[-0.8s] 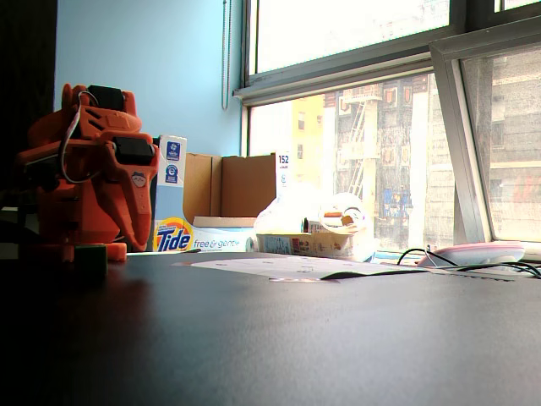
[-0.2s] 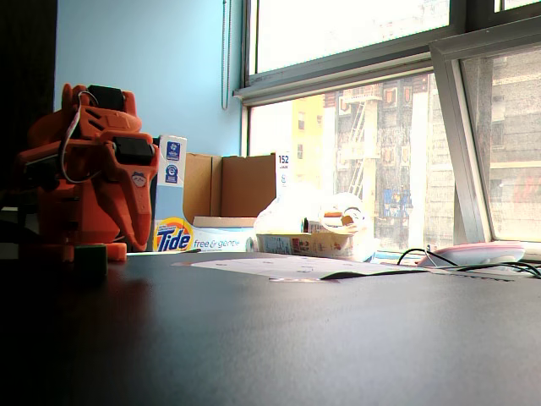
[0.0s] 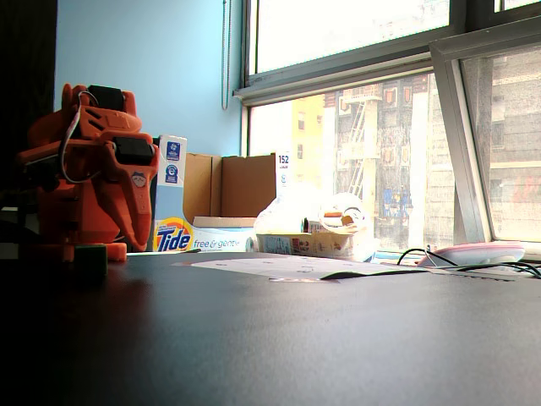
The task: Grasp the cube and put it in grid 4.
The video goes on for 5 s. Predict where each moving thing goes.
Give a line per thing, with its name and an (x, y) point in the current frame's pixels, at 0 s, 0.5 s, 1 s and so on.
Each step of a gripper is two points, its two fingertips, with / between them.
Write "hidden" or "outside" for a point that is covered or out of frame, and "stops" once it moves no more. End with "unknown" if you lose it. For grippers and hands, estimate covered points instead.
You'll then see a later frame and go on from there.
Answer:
green cube: (90, 261) (90, 261) (90, 261) (90, 261) (90, 261) (90, 261) (90, 261) (129, 239) (229, 184) (321, 152) (337, 214)
orange gripper: (139, 250)/(143, 245) (139, 250)/(143, 245) (139, 250)/(143, 245) (122, 248)/(128, 238) (105, 246)/(114, 230) (96, 249)/(104, 237) (92, 256)/(98, 253) (128, 241)/(136, 240) (223, 192)/(241, 183) (311, 164)/(337, 151) (326, 221)/(352, 215)

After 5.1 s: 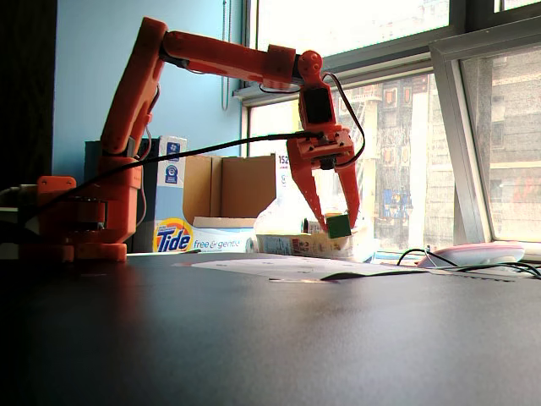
green cube: (338, 226) (336, 245) (338, 248) (341, 255) stops
orange gripper: (327, 233)/(353, 228) (324, 251)/(350, 247) (325, 251)/(351, 249) (333, 231)/(383, 217) (300, 67)/(313, 54) (201, 133)/(207, 124) (164, 199)/(167, 192) (159, 237)/(161, 229) (154, 244)/(156, 237) stops

